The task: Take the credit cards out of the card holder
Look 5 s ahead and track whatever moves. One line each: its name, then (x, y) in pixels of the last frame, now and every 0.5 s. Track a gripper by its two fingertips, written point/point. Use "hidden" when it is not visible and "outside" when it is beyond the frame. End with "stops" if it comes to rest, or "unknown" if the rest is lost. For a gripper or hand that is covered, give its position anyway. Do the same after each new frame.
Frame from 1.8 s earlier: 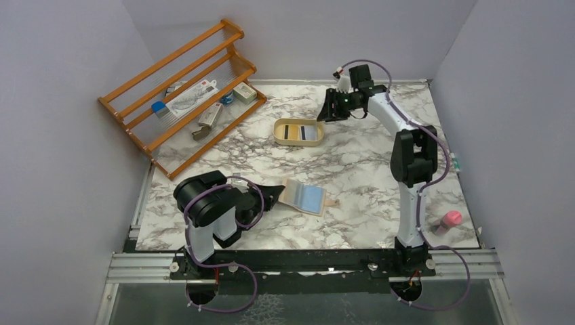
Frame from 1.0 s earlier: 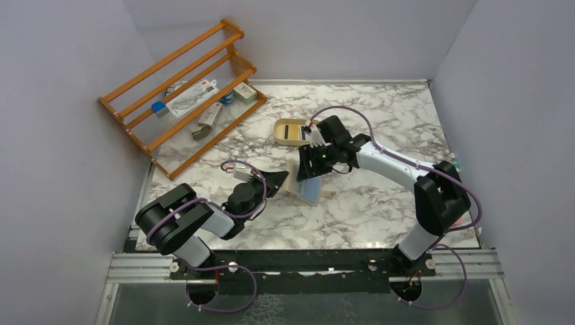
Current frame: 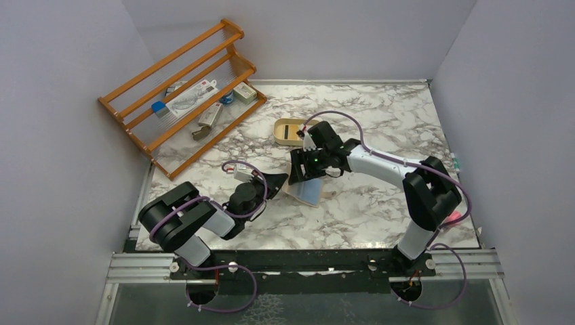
robot's left gripper: (287, 174)/(287, 174) (286, 177)/(286, 177) (283, 178)/(283, 178) (280, 190)/(280, 190) stops
robot's right gripper: (289, 183)/(302, 179) (292, 190)/(305, 187) (296, 191)/(312, 187) (296, 183)/(313, 180) (288, 198)/(301, 199) (286, 197)/(295, 201) (287, 192)/(292, 197) (279, 189)/(289, 194) (277, 187)/(287, 192) (285, 178)/(294, 184) (292, 190)/(299, 194)

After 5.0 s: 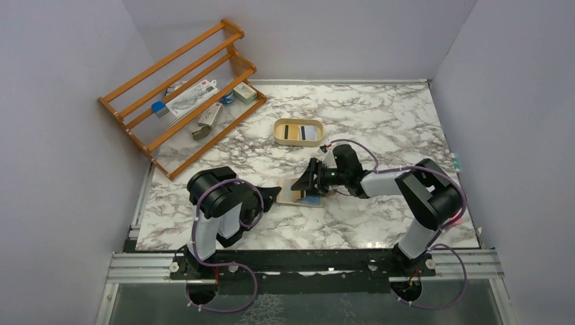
gold card with black stripe: (298, 190) (297, 191) (305, 189) (304, 153) (295, 128) (290, 126) (288, 127) (287, 132) stops
robot's left gripper: (280, 190)/(280, 190) (280, 191)/(280, 191) (280, 191)/(280, 191) (280, 190)/(280, 190) (279, 191)/(279, 191) (279, 192)/(279, 192) (279, 192)/(279, 192) (279, 192)/(279, 192) (278, 192)/(278, 192) (293, 172)/(293, 172) (290, 182)/(290, 182)
robot's right gripper: (292, 189)/(299, 194) (302, 202)/(303, 203) (309, 199)/(309, 199) (314, 171)/(314, 171) (297, 138)/(297, 138) (293, 135)/(293, 135) (292, 136)/(293, 136) (290, 135)/(294, 136) (298, 109)/(304, 110) (300, 151)/(308, 150) (292, 169)/(302, 168)

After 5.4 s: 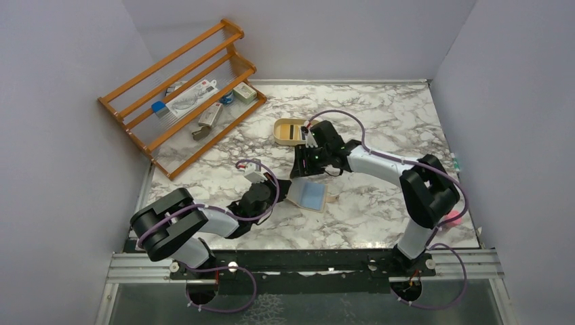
robot's left gripper: (290, 181)/(290, 181) (288, 183)/(288, 183) (287, 183)/(287, 183) (286, 179)/(286, 179) (293, 171)/(293, 171) (292, 173)/(292, 173) (291, 174)/(291, 174) (291, 173)/(291, 173) (292, 172)/(292, 172) (289, 173)/(289, 173) (273, 189)/(273, 189)
robot's right gripper: (291, 177)/(300, 175) (290, 181)/(300, 179) (297, 187)/(307, 185) (315, 188)/(326, 184) (300, 175)/(311, 173) (293, 163)/(304, 162) (292, 168)/(303, 167) (296, 187)/(307, 184) (317, 191)/(328, 187) (304, 183)/(319, 177) (290, 189)/(298, 186)

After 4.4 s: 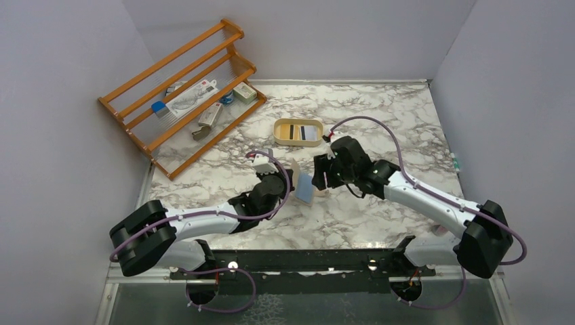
tan card holder with blue sleeves: (303, 183) (297, 191) (296, 195) (300, 192) (302, 188) (301, 184) stops
robot's left gripper: (291, 170)/(291, 170) (274, 189)/(274, 189) (276, 191)/(276, 191) (284, 182)/(284, 182) (287, 175)/(287, 175) (287, 172)/(287, 172) (289, 168)/(289, 168) (287, 168)/(287, 168) stops
robot's right gripper: (313, 182)/(327, 177) (290, 192)/(300, 188) (292, 186)/(299, 186) (295, 185)/(302, 186) (297, 189)/(304, 191) (295, 184)/(300, 188) (295, 180)/(296, 185) (294, 176)/(295, 182) (295, 171)/(294, 175) (293, 172)/(293, 174) (289, 175)/(293, 179)

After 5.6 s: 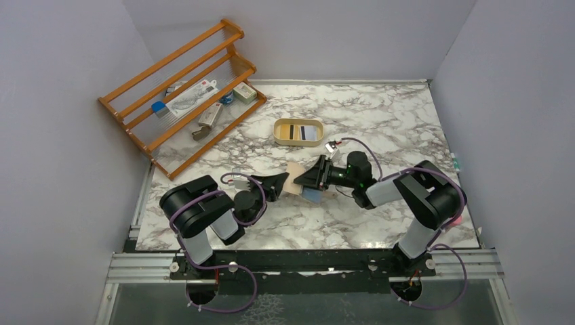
tan card holder with blue sleeves: (303, 182) (304, 185) (305, 185) (306, 185) (307, 184) (305, 187) (302, 191) (300, 194) (298, 194) (293, 185) (288, 184)
silver printed credit card: hidden hidden hidden (306, 182) (309, 181) (314, 185) (317, 166) (312, 136) (308, 126) stops
robot's left gripper: (289, 174)/(289, 174) (289, 175)/(289, 175) (289, 175)/(289, 175) (289, 176)/(289, 176) (290, 176)/(290, 176) (289, 178)/(289, 178) (286, 180)/(286, 180) (282, 184)/(282, 184) (281, 185)/(281, 185) (282, 172)/(282, 172) (278, 174)/(278, 174)
robot's right gripper: (294, 182)/(296, 184) (297, 183)/(299, 184) (301, 180)/(303, 182) (304, 180)/(305, 180) (306, 179)/(306, 179) (319, 185)/(319, 185) (327, 169)/(327, 169) (313, 128)/(313, 128) (310, 125)/(310, 125) (315, 124)/(315, 124) (316, 126)/(316, 126)

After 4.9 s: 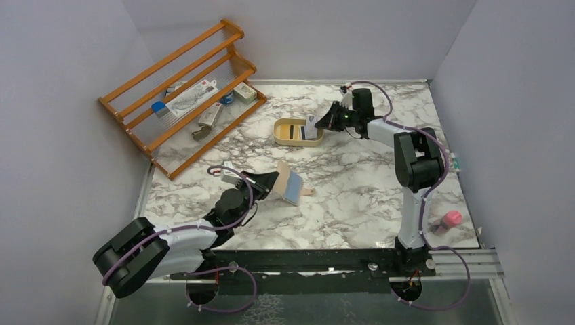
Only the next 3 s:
robot's left gripper: (278, 172)/(278, 172) (275, 180)/(275, 180) (274, 173)/(274, 173) (278, 179)/(279, 179) (263, 172)/(286, 166) (229, 150)/(249, 141) (217, 150)/(236, 141)
robot's right gripper: (316, 125)/(316, 125) (315, 125)/(317, 126) (315, 116)/(322, 117) (325, 99)/(336, 101) (331, 128)/(345, 130) (333, 156)/(348, 158) (339, 151)/(356, 154)

